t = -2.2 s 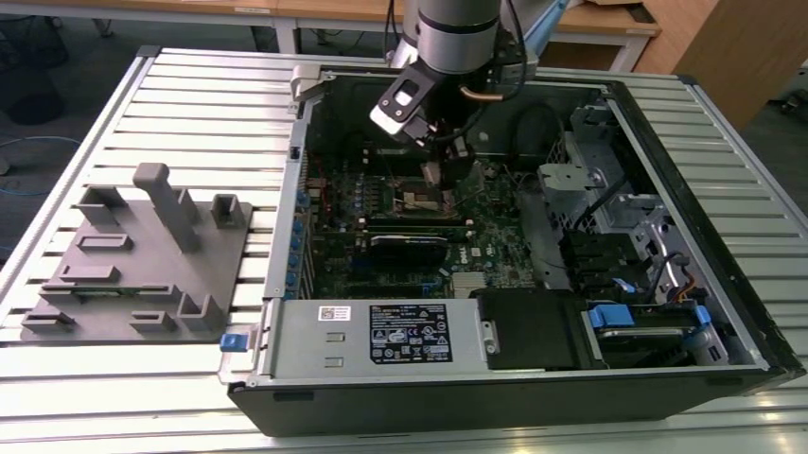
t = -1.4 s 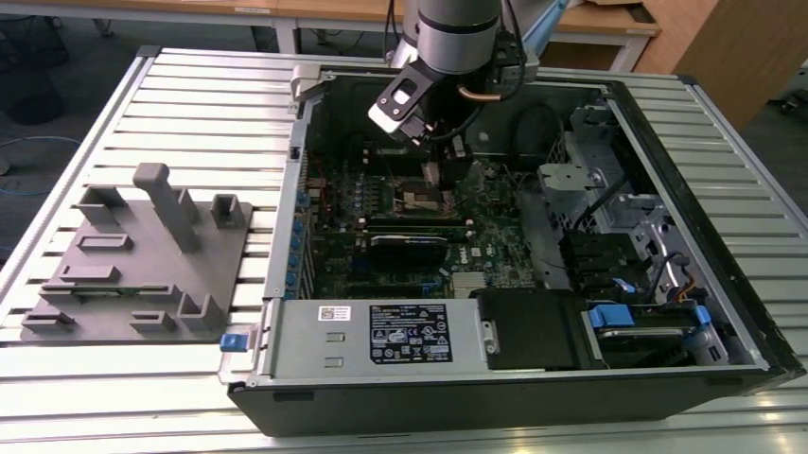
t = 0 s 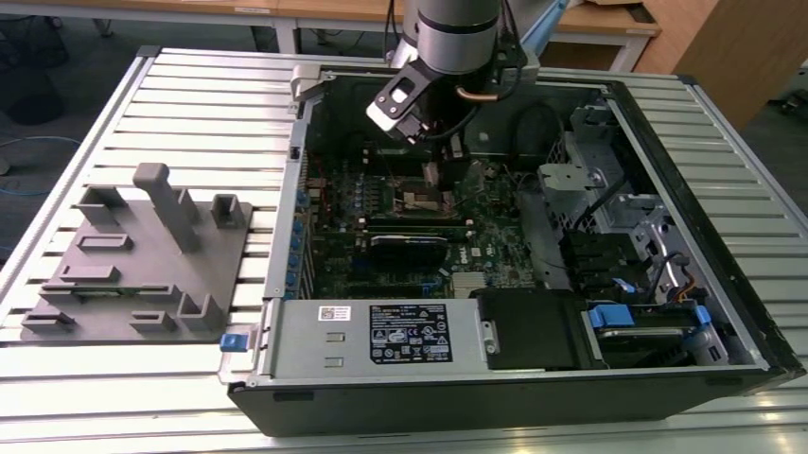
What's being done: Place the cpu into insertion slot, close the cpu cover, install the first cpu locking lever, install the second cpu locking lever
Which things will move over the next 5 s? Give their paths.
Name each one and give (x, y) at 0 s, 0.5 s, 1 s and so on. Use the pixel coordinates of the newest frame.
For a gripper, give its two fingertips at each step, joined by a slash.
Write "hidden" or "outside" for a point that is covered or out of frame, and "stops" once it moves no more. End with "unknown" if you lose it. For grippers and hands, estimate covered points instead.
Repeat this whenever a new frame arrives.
silver CPU chip: (441, 172) (441, 172) (441, 172) (442, 173) (442, 173) (442, 174) (441, 174) (432, 174) (430, 176) stops
gripper: (444, 197)/(439, 173) (444, 197)/(440, 173) (444, 198)/(440, 174) (443, 198)/(441, 174) (443, 198)/(441, 174) (442, 199)/(442, 175) (441, 199)/(441, 175) (434, 200)/(433, 176) (432, 201)/(431, 177) stops

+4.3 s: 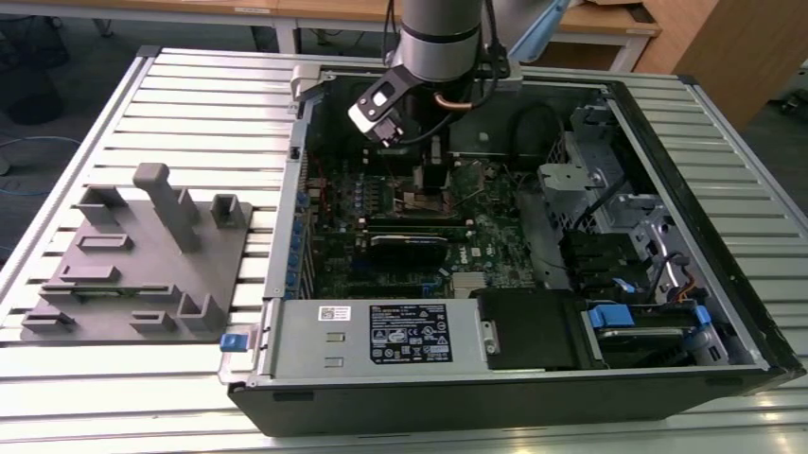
silver CPU chip: (429, 177) (427, 178) (425, 180) (425, 181) (425, 183) (425, 185) (424, 187) stops
gripper: (431, 201)/(430, 177) (428, 202)/(427, 178) (426, 203)/(425, 179) (426, 204)/(424, 180) (426, 206)/(423, 183) (426, 206)/(423, 183) (425, 209)/(423, 185) (424, 211)/(422, 187) stops

